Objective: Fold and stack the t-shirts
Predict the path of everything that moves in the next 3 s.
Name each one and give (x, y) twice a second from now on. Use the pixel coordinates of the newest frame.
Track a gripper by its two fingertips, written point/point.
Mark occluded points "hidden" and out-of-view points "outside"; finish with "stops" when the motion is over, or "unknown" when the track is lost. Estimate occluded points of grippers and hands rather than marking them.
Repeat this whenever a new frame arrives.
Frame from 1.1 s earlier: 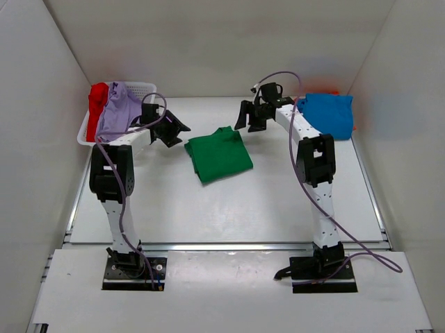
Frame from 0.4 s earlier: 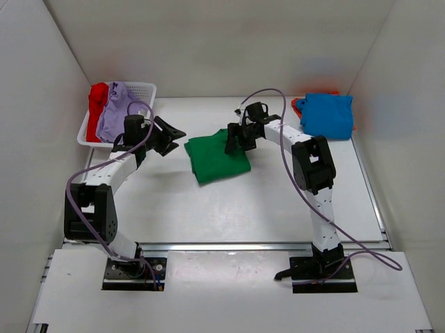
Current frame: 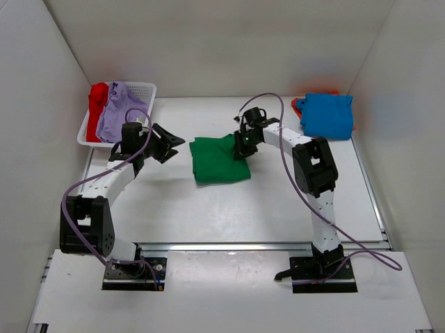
green folded t-shirt: (220, 160) (268, 140) (311, 114) (320, 111) (325, 111) (328, 113) (328, 113)
robot's left gripper: (177, 151)/(184, 141) (182, 154)/(188, 144) (183, 155)/(189, 146) (184, 156)/(190, 147) (185, 157)/(191, 148) (189, 158)/(198, 148) (185, 160)/(196, 153)
robot's right gripper: (235, 159)/(237, 159) (280, 127)/(282, 126) (321, 98)/(323, 97) (340, 98)/(343, 98) (345, 109)/(347, 109) (346, 106)/(371, 107) (313, 120)/(343, 118)

